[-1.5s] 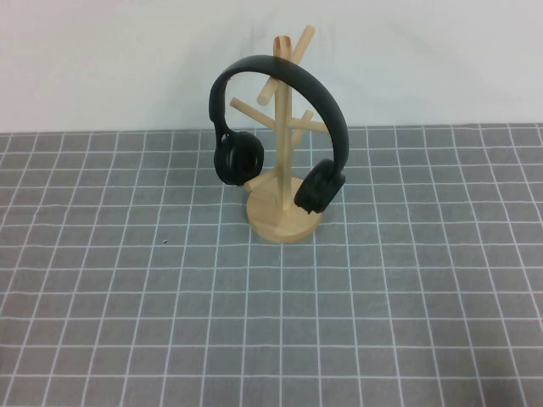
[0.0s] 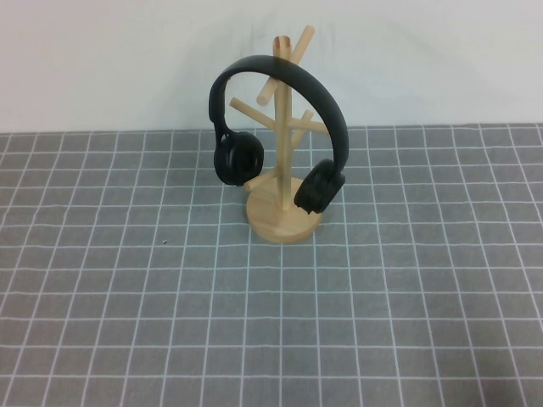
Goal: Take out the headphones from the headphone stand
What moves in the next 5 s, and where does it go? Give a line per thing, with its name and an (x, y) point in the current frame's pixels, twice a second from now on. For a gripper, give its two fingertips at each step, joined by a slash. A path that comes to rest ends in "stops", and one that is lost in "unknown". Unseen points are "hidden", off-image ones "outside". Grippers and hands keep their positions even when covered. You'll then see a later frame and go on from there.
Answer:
black headphones: (278, 134) (278, 134) (278, 134) (278, 134) (278, 134) (278, 134) (278, 134) (263, 136) (261, 108) (243, 206) (267, 328)
black robot gripper: outside outside outside (125, 124)/(132, 137) (177, 51)/(191, 81) (210, 30)/(229, 83) (236, 22)/(255, 79) (254, 31)/(258, 62) outside (173, 220)/(165, 235) (231, 278)/(224, 291)

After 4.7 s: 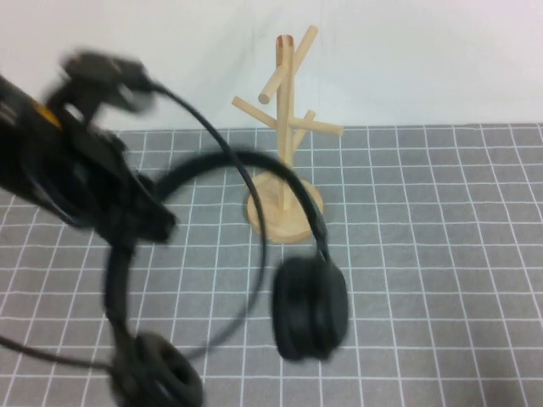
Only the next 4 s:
black headphones: (227, 284) (293, 357) (303, 365) stops
black robot gripper: (173, 220)/(165, 235) (270, 317)/(263, 328) (281, 310)/(273, 321) (213, 305)/(211, 317) (144, 299)/(150, 312) (80, 306)/(91, 321) (29, 365)/(44, 382) outside outside

